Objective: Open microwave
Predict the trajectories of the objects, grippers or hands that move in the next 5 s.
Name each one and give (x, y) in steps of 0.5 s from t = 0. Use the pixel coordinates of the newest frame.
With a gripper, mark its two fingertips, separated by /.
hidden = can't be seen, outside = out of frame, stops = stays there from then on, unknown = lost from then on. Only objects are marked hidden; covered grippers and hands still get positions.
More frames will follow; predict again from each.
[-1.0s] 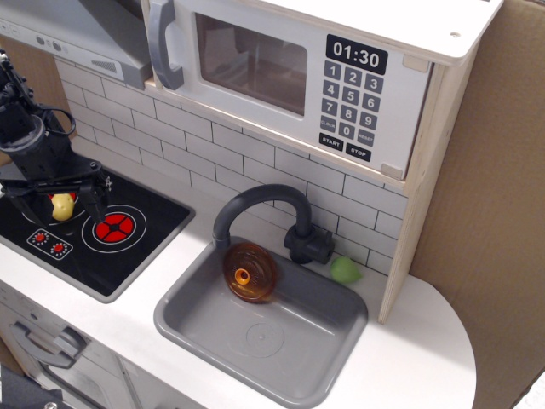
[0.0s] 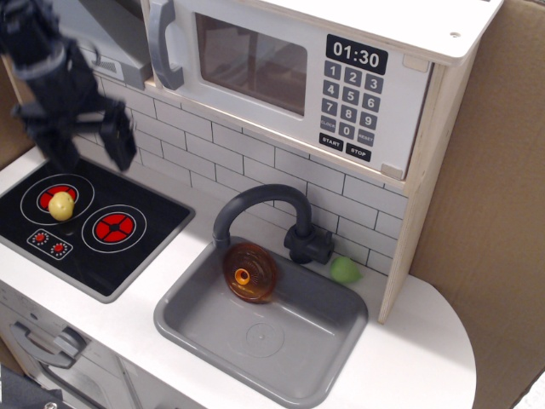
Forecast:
white microwave door: (280, 78) (280, 78) (280, 78) (280, 78) (280, 78) (278, 81) (265, 95) (260, 102) (260, 102) (258, 104) (256, 108)
black robot gripper: (67, 170)/(124, 169) (88, 100)/(141, 103) (122, 60)/(172, 64) (138, 62)/(178, 67) (145, 62)/(170, 67) (140, 70)/(160, 74) (112, 103)/(136, 106) (72, 95)/(128, 81) outside outside (90, 86)/(158, 84)

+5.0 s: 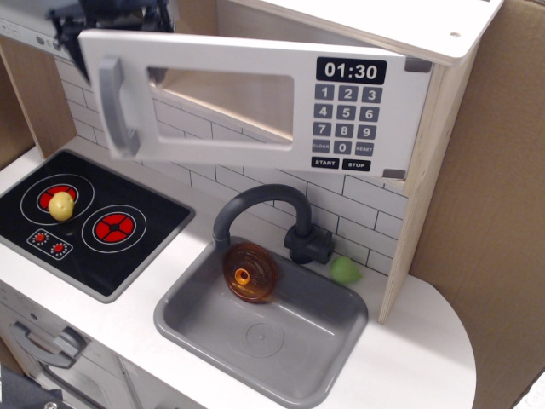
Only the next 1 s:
white microwave door: (256, 108) (252, 142) (266, 184)
black robot gripper: (90, 86)/(158, 84) (168, 139)/(233, 139) (219, 176)/(290, 175)

